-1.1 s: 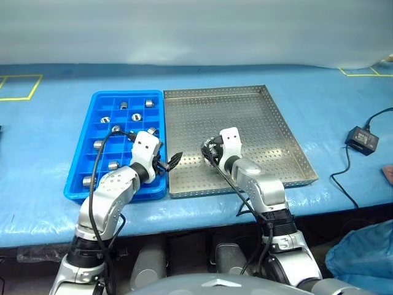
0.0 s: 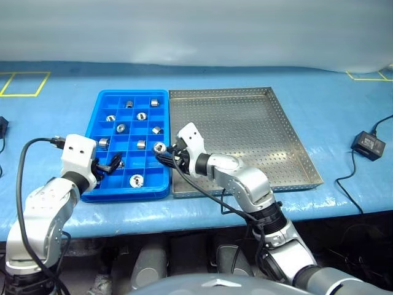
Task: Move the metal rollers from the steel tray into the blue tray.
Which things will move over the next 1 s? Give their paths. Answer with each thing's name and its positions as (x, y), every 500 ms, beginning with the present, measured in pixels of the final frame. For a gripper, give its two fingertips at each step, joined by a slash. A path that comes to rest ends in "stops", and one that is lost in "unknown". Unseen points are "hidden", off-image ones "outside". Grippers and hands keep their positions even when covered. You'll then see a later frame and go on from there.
shiny metal roller: (160, 148) (160, 159) (157, 162)
left gripper: (121, 154)/(96, 146) (133, 150)/(108, 143) (170, 148)/(150, 135)
right gripper: (155, 155)/(168, 147) (156, 158)/(171, 145) (201, 158)/(215, 141)

